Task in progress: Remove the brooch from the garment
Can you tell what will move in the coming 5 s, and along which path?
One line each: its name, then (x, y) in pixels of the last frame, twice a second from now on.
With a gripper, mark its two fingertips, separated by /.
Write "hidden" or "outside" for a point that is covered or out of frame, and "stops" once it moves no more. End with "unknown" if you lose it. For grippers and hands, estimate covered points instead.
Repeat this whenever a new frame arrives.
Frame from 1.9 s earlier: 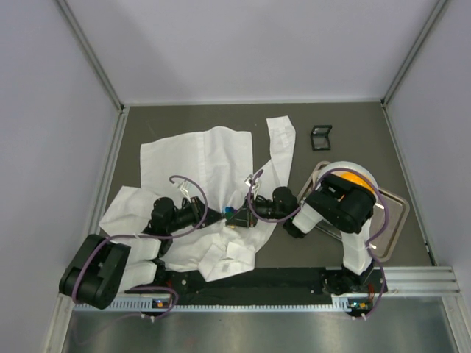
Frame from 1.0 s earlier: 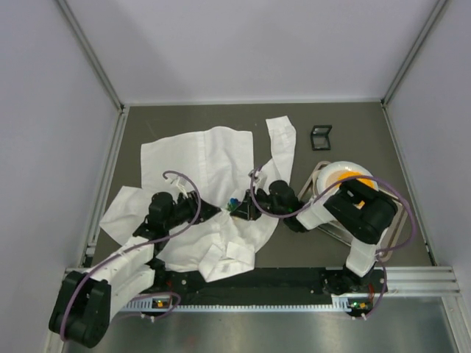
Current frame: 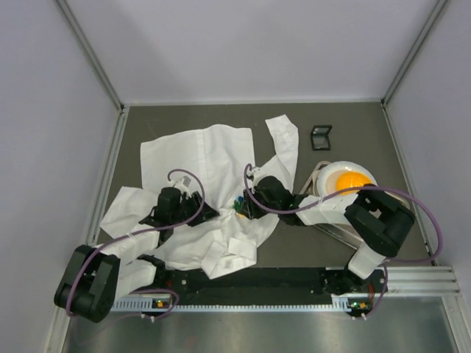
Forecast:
rainbow flower brooch: (241, 207) (238, 205) (235, 204) hidden hidden hidden (266, 194) (259, 211) (258, 218) stops
robot's left gripper: (212, 216)/(218, 213) (210, 221)/(215, 217) (210, 221)/(215, 217) (208, 221)/(214, 216) (201, 222)/(208, 216) (211, 216)/(219, 212) (230, 202)/(234, 201) (242, 204)/(246, 205) (246, 210)/(248, 212) (252, 217)/(254, 218) (255, 219)/(255, 219)
robot's right gripper: (241, 211)/(245, 209) (239, 207)/(240, 206) (244, 207)/(245, 206) (261, 207)/(262, 207) (282, 213)/(283, 213) (290, 218)/(291, 217) (270, 204)/(271, 204) (264, 220)/(264, 220) (262, 227)/(262, 227) stops

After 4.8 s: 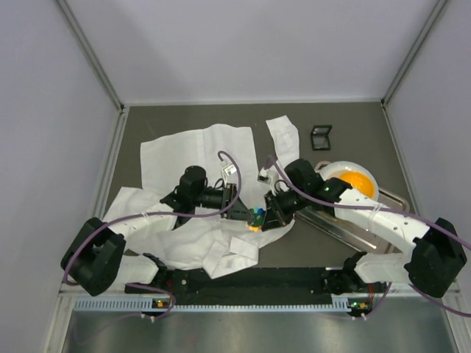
rainbow flower brooch: (257, 219) (257, 217) (244, 201) (236, 201) stops
robot's left gripper: (254, 218)/(255, 218) (255, 217)/(255, 217) (241, 203)/(241, 203) (234, 202)/(234, 202) stops
robot's right gripper: (262, 229)/(262, 229) (261, 229)/(263, 226) (254, 224)/(261, 220) (242, 206)/(249, 202) (239, 201)/(243, 200) (237, 202)/(238, 201) stops

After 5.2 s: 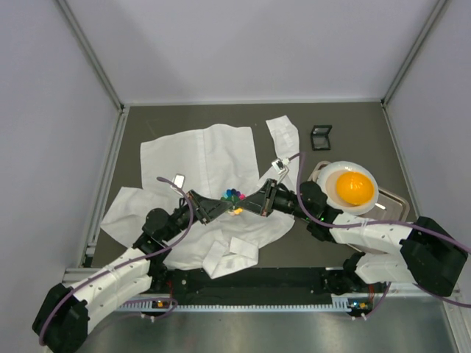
robot's left gripper: (232, 203)/(232, 202) (232, 204)/(232, 203) (233, 204)/(233, 204) (228, 206)/(230, 204) (234, 209)/(239, 209) stops

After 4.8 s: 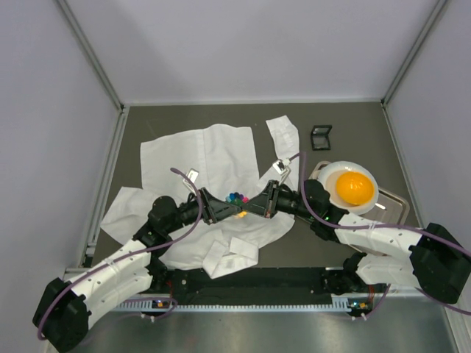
robot's left gripper: (237, 208)/(240, 207) (238, 206)/(239, 206) (238, 206)/(239, 206) (239, 208)/(240, 208) (240, 210)/(241, 210) (240, 211)/(242, 212) (230, 214)/(235, 215) (229, 213)/(233, 214) (230, 215)/(234, 215) (221, 208)/(228, 202) (224, 212)/(225, 197)
robot's right gripper: (240, 206)/(240, 206) (240, 205)/(240, 205) (240, 205)/(240, 205) (240, 207)/(240, 207) (240, 208)/(240, 208) (238, 210)/(238, 210) (241, 205)/(241, 205) (243, 209)/(244, 209) (243, 213)/(243, 212) (247, 206)/(247, 206) (252, 207)/(252, 206)

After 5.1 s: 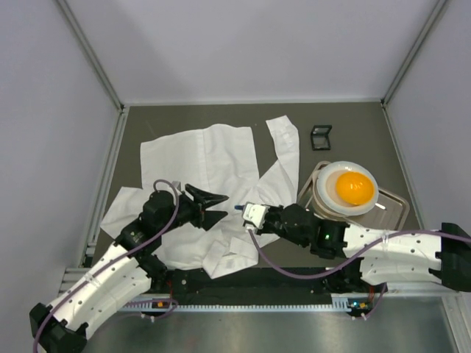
rainbow flower brooch: (245, 208) (238, 207) (234, 204) (232, 198) (231, 196) (233, 197) (235, 196) (252, 186) (320, 154) (329, 140) (327, 136)
robot's left gripper: (226, 211)/(227, 197) (229, 209)/(229, 201) (232, 202)/(232, 202) (226, 194)/(226, 194) (225, 196)/(225, 196) (227, 195)/(227, 195) (228, 195)/(228, 195) (227, 204)/(227, 196) (227, 195)/(234, 191) (235, 198)/(245, 195) (239, 195)/(248, 192)
robot's right gripper: (250, 208)/(250, 207) (242, 207)/(242, 206) (240, 206)/(240, 202) (252, 225)/(264, 212) (245, 205)/(252, 210) (241, 201)/(244, 205) (239, 199)/(240, 201) (255, 190)/(255, 190) (324, 157)/(324, 157) (331, 144)/(331, 144) (330, 140)/(330, 140)

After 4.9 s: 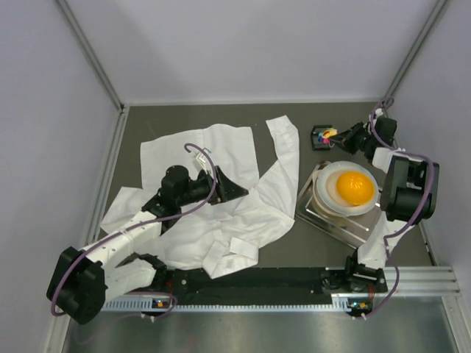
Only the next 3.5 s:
robot's left gripper: (238, 194)/(247, 191) (240, 195)/(249, 192) (241, 195)/(250, 192) (242, 196)/(251, 193) (242, 196)/(251, 193) (242, 196)/(251, 193) (236, 197)/(247, 194) (213, 196)/(224, 195)
robot's right gripper: (330, 139)/(330, 139) (328, 139)/(329, 139) (326, 139)/(327, 140) (324, 141)/(324, 141) (323, 142)/(324, 143) (322, 137)/(330, 147) (326, 137)/(345, 146) (299, 172)/(325, 171)

